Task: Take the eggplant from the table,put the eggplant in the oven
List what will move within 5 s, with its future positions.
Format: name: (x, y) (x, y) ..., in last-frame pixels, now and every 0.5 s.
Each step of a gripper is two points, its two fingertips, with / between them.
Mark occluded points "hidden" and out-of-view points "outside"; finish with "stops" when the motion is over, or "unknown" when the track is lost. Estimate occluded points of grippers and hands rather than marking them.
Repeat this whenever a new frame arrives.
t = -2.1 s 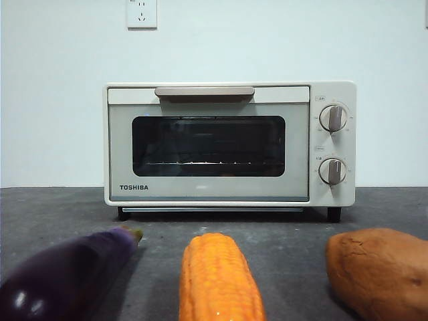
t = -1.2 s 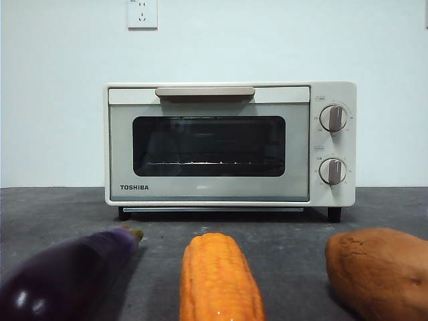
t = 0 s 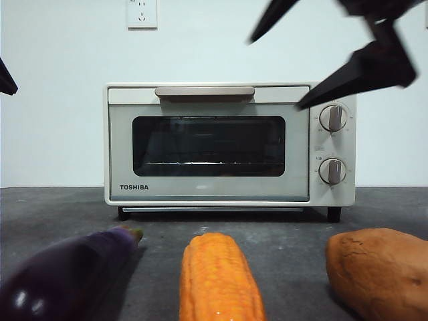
purple eggplant: (70, 276) (70, 276) (87, 254) (152, 150) (233, 3) hidden hidden hidden hidden hidden hidden
oven door with glass window: (209, 144) (209, 144) (209, 144) (209, 144) (209, 144) (209, 144) (209, 144) (209, 145) (207, 162) (204, 214) (204, 214)
left gripper: (12, 94)/(17, 89) (17, 94)/(22, 89) (11, 98)/(17, 93) (18, 79)/(23, 74) (52, 39)/(56, 34) (130, 30)/(134, 26) (184, 66)/(188, 62) (196, 94)/(202, 92) (183, 110)/(191, 108) (187, 94)/(194, 92) (116, 80)/(121, 77)
right gripper: (250, 42)/(297, 107) (61, 166)/(154, 197) (42, 252)/(128, 258) (47, 233)/(117, 221) outside outside outside outside outside outside outside

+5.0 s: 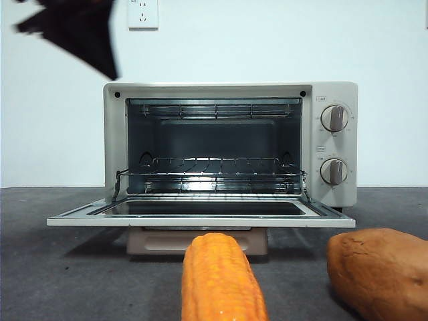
purple eggplant: hidden (231, 87) (221, 137) (224, 153) (225, 153) (225, 153) (222, 154) (220, 154) (220, 153) (218, 149) (217, 147)
oven door with glass window: (204, 214) (204, 214) (204, 214) (204, 214) (204, 214) (204, 214) (204, 214) (204, 214) (204, 212) (206, 175) (210, 144)
left gripper: (113, 80)/(118, 77) (2, 136)/(7, 131) (10, 132)/(15, 126) (11, 132)/(16, 126) (11, 132)/(16, 127) (11, 135)/(16, 130) (21, 161)/(26, 155) (44, 203)/(50, 197) (71, 243)/(77, 236) (89, 160)/(92, 155) (81, 57)/(83, 53)
right gripper: outside (199, 97)/(199, 106) (200, 143)/(198, 154) (212, 158)/(211, 167) (218, 159)/(216, 168) (209, 159)/(208, 171) (198, 135)/(196, 146) outside outside outside outside

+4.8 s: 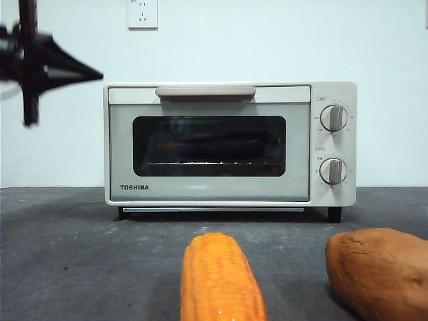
left gripper: (102, 78)/(103, 75) (55, 31)/(58, 27) (20, 58)/(24, 53) (5, 105)/(9, 99) outside outside outside outside outside outside outside
right gripper: outside (394, 82)/(401, 87) (412, 89)/(417, 95) (419, 83)/(422, 90) (419, 82)/(423, 88) (419, 82)/(423, 88) (419, 82)/(423, 88) (419, 82)/(423, 88) (419, 82)/(423, 88) (421, 82)/(425, 90) outside

